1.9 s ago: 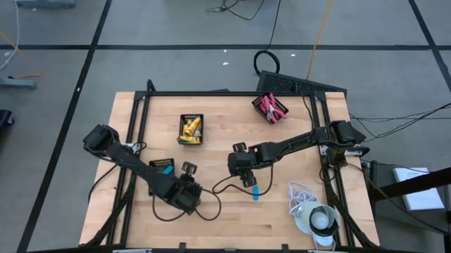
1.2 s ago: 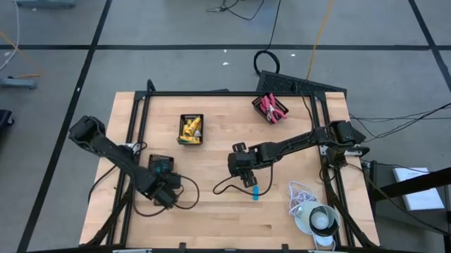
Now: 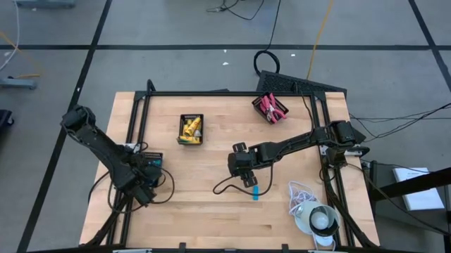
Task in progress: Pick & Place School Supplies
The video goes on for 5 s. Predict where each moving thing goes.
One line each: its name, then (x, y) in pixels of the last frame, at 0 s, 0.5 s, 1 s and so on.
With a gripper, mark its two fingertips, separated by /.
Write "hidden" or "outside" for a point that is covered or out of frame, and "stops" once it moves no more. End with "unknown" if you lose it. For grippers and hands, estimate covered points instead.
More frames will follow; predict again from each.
blue highlighter: (256, 193) (256, 193) (256, 193) (256, 193) (256, 193) hidden hidden hidden (248, 194) (246, 192) hidden
robot's left gripper: (148, 171)/(148, 173) (147, 166)/(150, 176) (185, 169)/(186, 180) (215, 177)/(214, 187) (226, 174)/(224, 186) (226, 174)/(225, 185) (226, 173)/(225, 185) (226, 173)/(224, 185) (210, 166)/(209, 179) (197, 165)/(198, 178) (197, 165)/(198, 178)
robot's right gripper: (238, 173)/(235, 163) (237, 172)/(235, 163) (250, 179)/(247, 169) (263, 195)/(259, 185) (260, 196)/(256, 186) (257, 196)/(251, 187) (255, 198)/(250, 190) (257, 196)/(256, 195) (245, 193)/(245, 193) (245, 187)/(245, 187) (248, 194)/(244, 184)

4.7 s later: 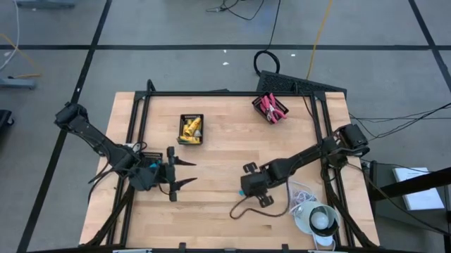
blue highlighter: (245, 192) hidden hidden hidden (209, 181) (192, 185) (186, 193) (184, 201) (182, 209) stops
robot's left gripper: (197, 165)/(198, 178) (197, 165)/(197, 178) (196, 165)/(197, 177) (193, 160)/(194, 172) (179, 152)/(181, 165) (180, 160)/(182, 172) (177, 170)/(178, 181) (180, 202)/(179, 213) (182, 205)/(183, 217) (183, 207)/(186, 219) (180, 206)/(183, 217)
robot's right gripper: (251, 189)/(249, 187) (248, 196)/(243, 184) (245, 196)/(243, 191) (238, 191)/(237, 189) (212, 181)/(212, 179) (190, 178)/(190, 177) (190, 174)/(190, 173) (206, 186)/(206, 185) (229, 188)/(224, 177) (244, 192)/(240, 183) (250, 192)/(247, 181)

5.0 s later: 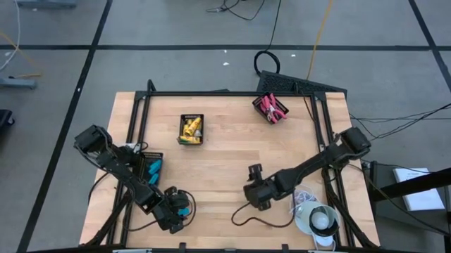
robot's left gripper: (180, 206)/(183, 217) (179, 206)/(181, 216) (182, 208)/(183, 211) (179, 199)/(179, 199) (183, 206)/(183, 206) (180, 202)/(184, 211) (177, 203)/(180, 209) (173, 202)/(174, 203) (162, 181)/(163, 183) (151, 171)/(152, 172) (145, 166)/(150, 171)

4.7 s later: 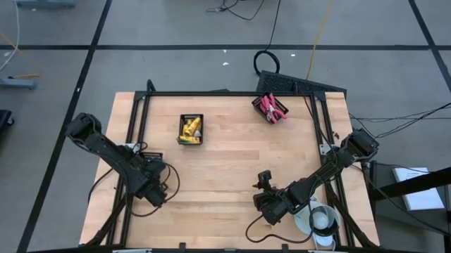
robot's left gripper: (150, 170)/(151, 171) (143, 165)/(150, 171) (170, 154)/(174, 161) (154, 155)/(155, 162) (152, 170)/(151, 177) (152, 174)/(151, 181) (152, 175)/(150, 182) (150, 176)/(148, 183) (149, 178)/(147, 185) (149, 178)/(147, 185) (150, 173)/(147, 179)
robot's right gripper: (255, 195)/(253, 186) (255, 195)/(253, 186) (244, 193)/(243, 185) (277, 176)/(276, 173) (293, 168)/(292, 165) (292, 170)/(292, 167) (293, 172)/(292, 170) (291, 165)/(290, 162) (289, 157)/(289, 154) (287, 159)/(287, 157) (285, 163)/(285, 160)

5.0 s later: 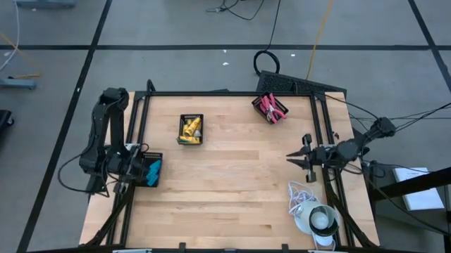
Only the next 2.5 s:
robot's left gripper: (150, 173)/(147, 179) (150, 170)/(148, 177) (158, 156)/(157, 162) (160, 133)/(162, 137) (163, 124)/(168, 125) (184, 107)/(188, 112)
robot's right gripper: (285, 163)/(285, 160) (281, 150)/(281, 148) (281, 146)/(281, 143) stops

